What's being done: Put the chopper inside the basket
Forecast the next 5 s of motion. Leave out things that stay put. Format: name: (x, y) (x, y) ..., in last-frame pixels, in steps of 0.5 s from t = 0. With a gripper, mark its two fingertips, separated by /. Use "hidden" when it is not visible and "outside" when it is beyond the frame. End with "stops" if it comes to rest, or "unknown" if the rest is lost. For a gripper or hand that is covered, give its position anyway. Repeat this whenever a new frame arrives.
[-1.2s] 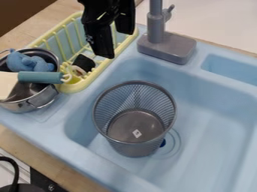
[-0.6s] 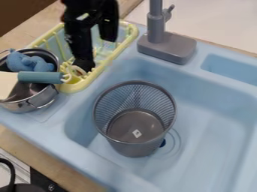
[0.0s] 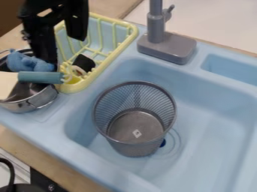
toy cleaver with teal handle: (21, 81) (21, 81) (21, 81) (21, 81) (21, 80) (21, 75) (18, 71) (27, 72) (56, 77) (95, 90) (131, 109)
black robot gripper: (49, 67)/(79, 38) (33, 84)/(57, 56) (49, 90)/(68, 59) (57, 91)/(74, 60) (63, 88)/(75, 65) (64, 82)/(72, 68) (61, 78)/(68, 67) (77, 81)/(85, 69) (118, 91)/(127, 79) (164, 118)/(175, 105) (201, 149)/(213, 135)

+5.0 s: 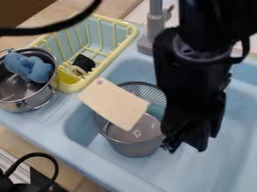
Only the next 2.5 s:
toy cleaver with teal handle: (131, 109) (139, 104) (146, 103) (149, 107) (149, 115) (149, 122)
black robot gripper: (201, 149)/(213, 135) (205, 139)/(216, 127) (211, 139)/(223, 126) (207, 134)/(222, 117) (195, 127)/(216, 101) (186, 122)/(212, 88)

